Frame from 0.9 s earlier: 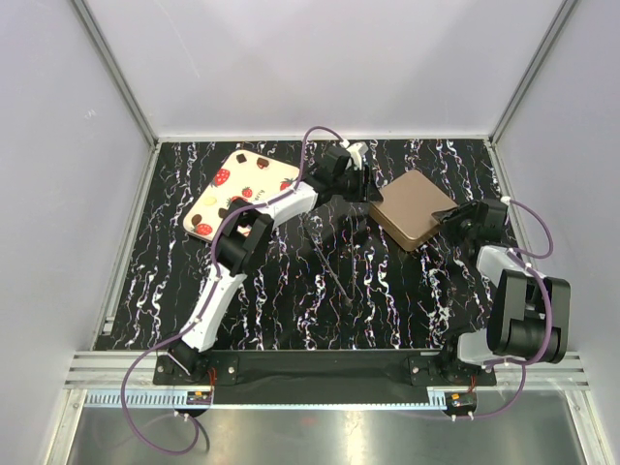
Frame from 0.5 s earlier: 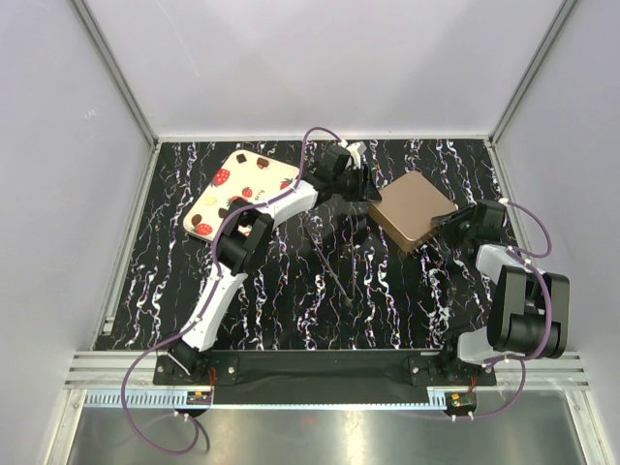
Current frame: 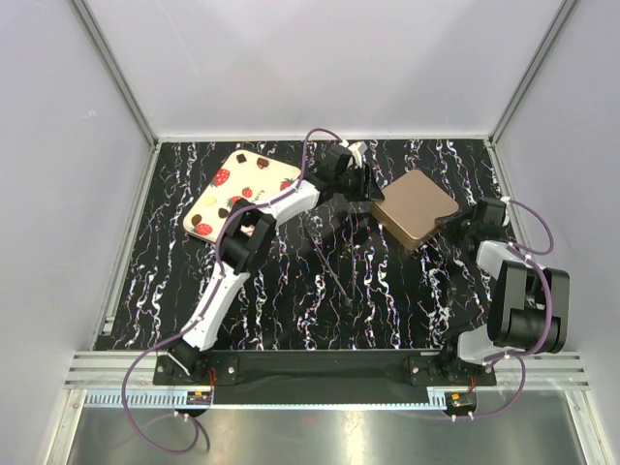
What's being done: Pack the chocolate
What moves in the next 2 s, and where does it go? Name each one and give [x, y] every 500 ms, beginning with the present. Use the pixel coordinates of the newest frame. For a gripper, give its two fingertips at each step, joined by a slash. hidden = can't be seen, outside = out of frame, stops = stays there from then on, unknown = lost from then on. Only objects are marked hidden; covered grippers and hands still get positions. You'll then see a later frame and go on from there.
brown square tin box: [415, 209] [441, 206] stops
robot's left gripper: [373, 199]/[383, 198] [387, 198]/[401, 194] [366, 171]/[382, 170] [311, 177]/[338, 181] [270, 205]/[296, 216]
robot's right gripper: [439, 220]/[442, 226] [476, 211]/[477, 215] [488, 200]/[496, 214] [427, 179]/[451, 196] [421, 206]/[445, 215]

